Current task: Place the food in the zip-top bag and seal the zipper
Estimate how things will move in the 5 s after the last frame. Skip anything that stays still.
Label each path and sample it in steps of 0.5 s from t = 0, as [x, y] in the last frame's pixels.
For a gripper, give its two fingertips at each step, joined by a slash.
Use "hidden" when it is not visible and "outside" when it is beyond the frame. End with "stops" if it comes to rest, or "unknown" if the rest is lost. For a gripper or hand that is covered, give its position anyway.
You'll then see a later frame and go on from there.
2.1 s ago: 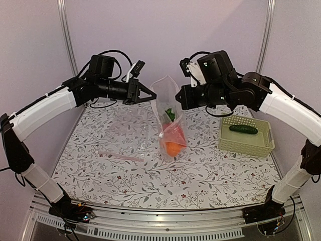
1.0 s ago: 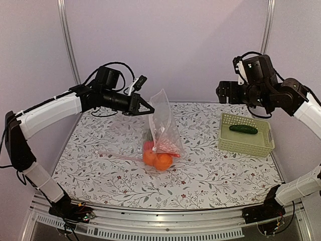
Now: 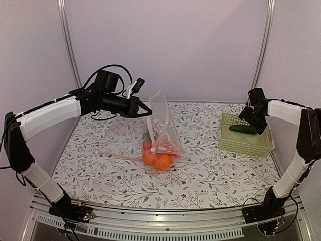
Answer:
dark green cucumber: [243, 130] [243, 129] [243, 129] [243, 129] [243, 131] [237, 131] [235, 131] [236, 132] [237, 133] [240, 126] [246, 104]
robot's right gripper: [244, 119]/[257, 130] [242, 121]/[252, 132] [242, 120]/[251, 131] [242, 124]/[248, 132] [242, 127]/[248, 133] [245, 121]/[251, 127] [241, 120]/[250, 126] [235, 127]/[245, 133] [235, 130]/[242, 134] [239, 121]/[245, 125] [244, 99]/[251, 103]

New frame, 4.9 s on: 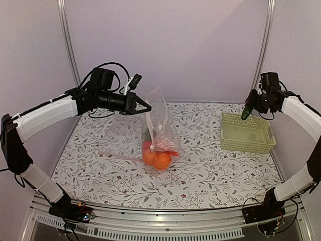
clear zip-top bag with white dots: [161, 133] [167, 128] [178, 134] [178, 136] [177, 137] [175, 137] [174, 137] [175, 137] [176, 137] [181, 128] [178, 122]
dark green cucumber: [249, 107] [228, 89] [193, 86] [185, 101] [179, 114] [173, 126] [168, 139] [170, 145] [171, 151] [180, 144] [179, 136]
orange fruit: [161, 161] [164, 156] [177, 165] [177, 164] [175, 164] [174, 165] [172, 165] [173, 166] [175, 167] [183, 162] [177, 156]
orange fruit: [149, 157] [153, 149] [167, 160] [166, 158] [164, 158] [162, 159] [159, 159] [161, 160] [163, 161] [183, 154] [181, 150]
red-orange carrot with green leaves: [160, 148] [165, 143] [177, 152] [177, 151] [176, 150] [175, 151] [174, 152] [175, 152] [177, 153] [190, 145] [186, 140]
pinkish red fruit: [148, 147] [152, 139] [165, 149] [164, 148] [163, 148] [162, 150] [162, 152] [163, 152] [164, 152] [186, 143] [185, 140]
robot's left gripper: [151, 109]/[151, 109] [160, 103]/[160, 103] [170, 108]/[170, 108] [173, 109]/[173, 109] [172, 110]/[172, 110] [172, 110]/[172, 110] [172, 110]/[172, 110] [172, 112]/[172, 112] [172, 112]/[172, 112] [160, 114]/[170, 116] [151, 132]/[161, 139]
robot's right gripper: [246, 101]/[253, 105] [223, 85]/[230, 88] [186, 83]/[195, 83] [170, 97]/[180, 95] [178, 115]/[188, 112] [180, 125]/[192, 119] [181, 113]/[197, 108] [185, 108]/[197, 106] [187, 110]/[191, 110] [189, 104]/[189, 104] [189, 91]/[189, 91]

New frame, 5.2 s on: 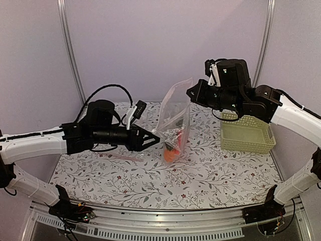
clear zip-top bag with white dots: [175, 121] [181, 122] [180, 125] [175, 130] [174, 132] [174, 134] [174, 135] [174, 136] [173, 137] [172, 139] [172, 140]
dark green cucumber: [176, 133] [188, 133] [181, 140] [171, 146] [170, 146] [170, 148] [170, 148] [168, 149] [168, 152] stops
orange fruit: [171, 155] [180, 157] [174, 160] [165, 165] [164, 167] [161, 168] [161, 168] [158, 169] [160, 173] [160, 176] [160, 176]
orange fruit: [174, 149] [187, 152] [181, 155] [173, 159] [172, 161] [171, 162] [170, 163] [169, 164] [169, 166] stops
red-orange carrot with green leaves: [179, 139] [191, 141] [185, 146] [176, 151] [175, 153] [174, 155] [174, 155] [171, 157] [172, 159] stops
pinkish red fruit: [178, 141] [197, 139] [192, 143] [182, 149] [182, 150] [183, 152] [182, 153] [183, 154] [181, 156] stops
robot's left gripper: [154, 137]/[159, 140] [158, 136]/[159, 136] [163, 118]/[163, 118] [158, 134]/[158, 134] [155, 136]/[155, 136] [150, 135]/[150, 135] [150, 135]/[150, 135] [151, 132]/[151, 132] [154, 135]/[154, 135] [154, 138]/[154, 138] [153, 139]/[153, 139]
robot's right gripper: [188, 92]/[188, 92] [188, 91]/[188, 91] [196, 92]/[196, 92] [206, 89]/[222, 93] [201, 97]/[217, 97] [195, 93]/[206, 94] [194, 93]/[197, 94] [204, 92]/[204, 92] [217, 90]/[220, 90] [183, 115]/[188, 108] [171, 127]/[174, 119]

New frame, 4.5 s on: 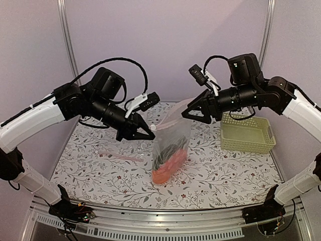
clear zip-top bag with white dots: [172, 140] [172, 140] [172, 141] [172, 143] [186, 148] [192, 159] stops
dark green cucumber: [167, 155] [167, 155] [167, 154] [168, 152] [179, 160] [187, 171] stops
orange fruit: [160, 176] [160, 176] [158, 175] [157, 173] [162, 175] [170, 186] stops
orange fruit: [169, 168] [169, 168] [169, 168] [169, 168] [179, 176] [187, 187] stops
red-orange carrot with green leaves: [172, 161] [172, 161] [172, 161] [172, 160] [180, 167] [187, 178] stops
pinkish red fruit: [180, 157] [180, 157] [181, 158] [182, 159] [197, 177] [204, 189] stops
robot's left gripper: [154, 138]/[154, 138] [153, 139]/[153, 139] [153, 138]/[153, 138] [152, 137]/[152, 137] [162, 124]/[162, 124] [156, 134]/[159, 145] [157, 125]/[159, 132] [160, 126]/[161, 129] [162, 129]/[162, 130] stops
robot's right gripper: [183, 115]/[188, 108] [171, 127]/[174, 119] [172, 132]/[174, 124] [174, 129]/[174, 129] [189, 123]/[189, 123] [190, 138]/[190, 138] [189, 137]/[189, 137] [189, 137]/[189, 137] [189, 137]/[189, 137] [189, 137]/[189, 137] [186, 129]/[191, 120]

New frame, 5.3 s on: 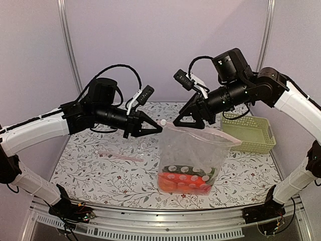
robot's left gripper: [161, 130]/[161, 130] [161, 130]/[161, 130] [161, 130]/[161, 130] [161, 129]/[161, 129] [161, 127]/[161, 127] [161, 127]/[161, 128] [160, 122]/[161, 126] [164, 123]/[164, 124] stops
robot's right gripper: [174, 124]/[179, 115] [164, 125]/[167, 121] [162, 123]/[163, 122] [163, 123]/[163, 122] [164, 121]/[165, 120] [166, 122]/[166, 121] [169, 124]/[169, 124] stops

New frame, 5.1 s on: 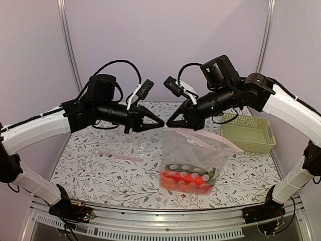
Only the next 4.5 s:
clear zip-top bag with white dots: [194, 159] [194, 159] [195, 160] [196, 161] [196, 161] [196, 161] [195, 159] [193, 158] [189, 156] [186, 155]
orange fruit: [169, 182] [169, 182] [170, 182] [172, 183] [172, 183] [172, 183] [172, 183] [169, 182] [166, 180] [162, 178]
orange fruit: [186, 185] [186, 185] [187, 185] [189, 185] [189, 185] [189, 185] [189, 185] [186, 185] [182, 184] [179, 182]
red-orange carrot with green leaves: [188, 177] [188, 177] [189, 177] [190, 177] [190, 177] [190, 177] [190, 177] [188, 176] [184, 176] [181, 175]
robot's left gripper: [163, 123]/[163, 123] [162, 123]/[162, 123] [161, 121]/[161, 123] [168, 127]/[168, 133] [171, 132]/[171, 133] [169, 130]/[169, 130] [166, 127]/[166, 127] [163, 125]/[163, 125] [159, 123]/[159, 123] [154, 119]/[154, 119]
robot's right gripper: [169, 124]/[169, 123] [170, 124]/[170, 123] [175, 128]/[176, 127] [175, 129]/[175, 129] [175, 129]/[175, 129] [174, 128]/[175, 128] [173, 126]/[173, 125] stops

